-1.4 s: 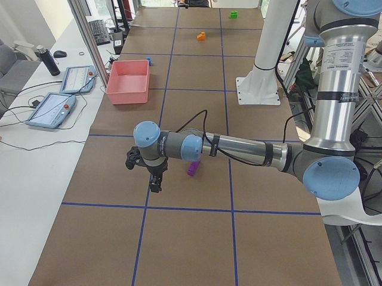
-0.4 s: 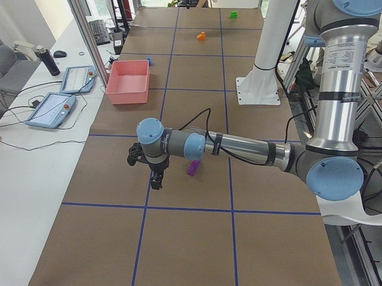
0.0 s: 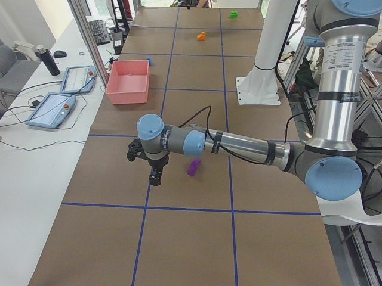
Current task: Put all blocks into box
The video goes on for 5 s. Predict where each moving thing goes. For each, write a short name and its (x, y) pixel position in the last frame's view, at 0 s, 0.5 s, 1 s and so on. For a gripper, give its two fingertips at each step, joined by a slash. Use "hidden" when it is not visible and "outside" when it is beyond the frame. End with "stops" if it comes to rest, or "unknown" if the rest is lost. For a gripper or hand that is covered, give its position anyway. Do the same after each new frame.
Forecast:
purple block: (193, 167) (193, 167) (193, 167) (193, 167) (193, 166) (190, 161) (187, 156) (182, 146) (163, 117) (145, 87) (135, 73)
robot's left gripper: (159, 181)/(165, 163) (169, 158)/(176, 142) (184, 162)/(187, 148) (196, 167)/(191, 153) (201, 173)/(193, 161) (198, 172)/(191, 161) (192, 162)/(189, 157) (185, 144)/(182, 139) (165, 112)/(163, 108) (145, 81)/(142, 77) (138, 72)/(135, 68)
robot's right gripper: (189, 10)/(191, 6) (189, 13)/(190, 10) (189, 16)/(190, 12) (189, 17)/(190, 13) (189, 19)/(190, 15) (190, 21)/(189, 17) (189, 23)/(189, 18) (187, 27)/(188, 23) (191, 32)/(191, 27) (197, 36)/(197, 32) (201, 41)/(201, 36)

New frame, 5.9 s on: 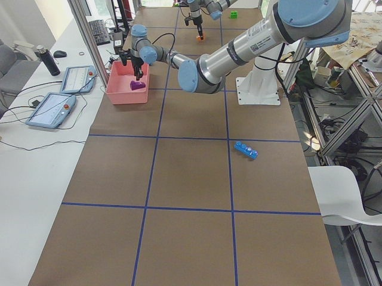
orange block: (201, 36) (180, 40) (158, 43) (137, 46) (136, 58) (136, 70) (136, 79) stops
long blue block: (246, 150) (246, 150) (246, 150) (246, 150) (246, 150) (246, 150) (246, 150) (246, 150) (246, 150) (246, 150) (228, 137)
robot's left gripper: (137, 81)/(135, 76) (135, 76)/(131, 66) (149, 82)/(146, 70) (170, 94)/(167, 81) (189, 106)/(190, 92) (209, 130)/(215, 120) (225, 136)/(233, 127) (235, 145)/(244, 135) (238, 149)/(246, 140) (239, 152)/(245, 144) (230, 141)/(233, 138)
robot's right gripper: (202, 40)/(202, 39) (181, 41)/(181, 39) (150, 45)/(152, 43) (134, 54)/(137, 53) (133, 63)/(138, 60) (137, 54)/(144, 50) (143, 41)/(149, 39) (152, 32)/(157, 30) (169, 22)/(172, 19) (190, 14)/(192, 11) (208, 12)/(208, 8)

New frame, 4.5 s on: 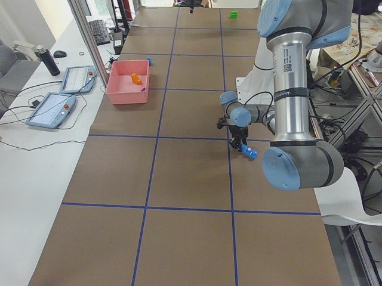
long blue block: (246, 150) (228, 137) (201, 118) (164, 93) (143, 83) (127, 79) (127, 84) (127, 86) hidden hidden hidden
green block: (233, 14) (233, 14) (233, 14) (233, 14) (233, 14) (231, 14) (210, 12) (187, 18) (163, 35) (145, 52) (144, 71)
robot's left gripper: (239, 152)/(245, 144) (230, 141)/(233, 138) (197, 117)/(198, 113) (160, 92)/(160, 88) (134, 83)/(134, 79) (125, 79)/(125, 76) (131, 80)/(131, 70) (137, 76)/(137, 64) (137, 100)/(141, 87) (127, 136)/(137, 123) (129, 154)/(140, 140)
robot's right gripper: (190, 14)/(192, 11) (208, 12)/(208, 8) (224, 13)/(222, 9) (233, 16)/(231, 12) (236, 17)/(235, 13) (231, 16)/(230, 14) (213, 13)/(213, 12) (181, 12)/(181, 11) (155, 29)/(156, 28) (138, 52)/(140, 50) (132, 66)/(136, 63)

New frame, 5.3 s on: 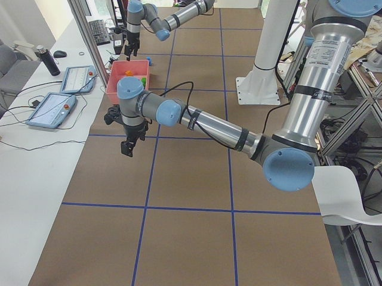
small blue block: (149, 61) (149, 61) (149, 61) (145, 59) (138, 55) (134, 55) (134, 61) (137, 69) (140, 78) stops
robot's left gripper: (131, 156)/(142, 141) (131, 155)/(142, 140) (131, 154)/(142, 139) (131, 155)/(142, 140) (131, 154)/(142, 140) (132, 155)/(143, 140) (132, 155)/(143, 140) (136, 161)/(147, 145) (134, 171)/(144, 154) (139, 182)/(146, 162) (149, 192)/(155, 172)
robot's right gripper: (128, 58)/(134, 54) (136, 53)/(141, 48) (148, 63)/(151, 57) (150, 64)/(151, 60) (142, 57)/(143, 55) (134, 56)/(135, 53) (134, 60)/(137, 56) (140, 45)/(144, 40) (159, 19)/(161, 16) (178, 10)/(178, 5) (183, 6)/(182, 1)

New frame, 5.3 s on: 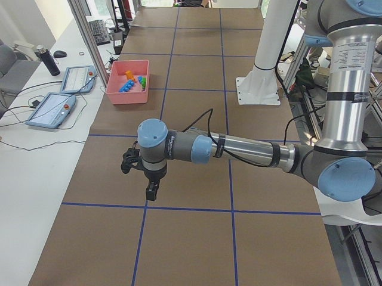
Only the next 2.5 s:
robot's left gripper: (153, 197)/(159, 177) (157, 201)/(163, 180) (157, 196)/(162, 175) (156, 193)/(161, 172) (155, 190)/(160, 169) (154, 187)/(160, 167)

